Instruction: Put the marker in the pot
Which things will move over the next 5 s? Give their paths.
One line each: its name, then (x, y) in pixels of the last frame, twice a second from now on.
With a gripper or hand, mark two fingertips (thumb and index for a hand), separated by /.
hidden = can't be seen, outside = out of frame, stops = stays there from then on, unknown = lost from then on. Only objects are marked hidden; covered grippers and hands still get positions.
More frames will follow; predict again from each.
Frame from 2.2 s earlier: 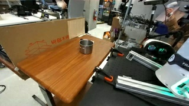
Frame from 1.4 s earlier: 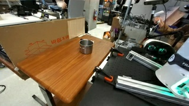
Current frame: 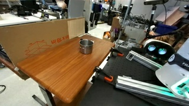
black and white marker: (87, 41) (87, 41) (87, 41) (87, 41) (87, 41) (87, 41) (86, 37) (82, 33) (79, 32) (75, 31) (72, 30)
human hand: (153, 31)/(150, 32) (153, 32)/(150, 34) outside outside outside outside outside (160, 27)/(154, 27) (168, 23)/(162, 23) (175, 19)/(170, 18) (184, 13)/(180, 14)
gripper: (96, 25)/(92, 27) (91, 30)/(87, 32) (88, 35)/(84, 37) (88, 40)/(85, 42) (88, 40)/(85, 43) (88, 41)/(87, 41) (87, 39)/(87, 39) (82, 33)/(82, 34) (78, 31)/(77, 32) (76, 31)/(75, 32) (73, 29)/(72, 30)

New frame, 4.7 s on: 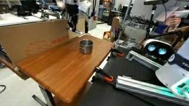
black and white marker: (74, 31) (72, 30) (71, 32) (73, 30) (79, 36) (84, 40) (85, 44) (84, 46) stops
human hand: (178, 17)/(173, 15) (187, 12)/(184, 13) (188, 11)/(186, 12) (188, 14)/(186, 15) (188, 20)/(184, 20) (185, 25)/(181, 23) (183, 26)/(179, 25) (184, 25)/(179, 24) (184, 24)/(179, 22) (183, 22)/(179, 21) (183, 20)/(179, 19)
gripper: (75, 30)/(74, 31) (72, 29)/(72, 31) (71, 32)/(70, 33) (74, 28)/(73, 30) (79, 35)/(79, 37) (83, 39)/(83, 41) (85, 42)/(84, 45) (85, 42)/(83, 48) (82, 42)/(81, 44) (82, 40)/(81, 43) (83, 35)/(81, 43)

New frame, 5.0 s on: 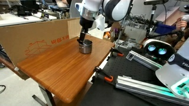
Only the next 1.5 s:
human hand: (183, 20)/(179, 19) (176, 30)/(170, 30) (171, 35)/(165, 36) outside
gripper: (83, 35)/(81, 43) (81, 25)/(78, 32) (83, 23)/(80, 30) (83, 23)/(80, 30)

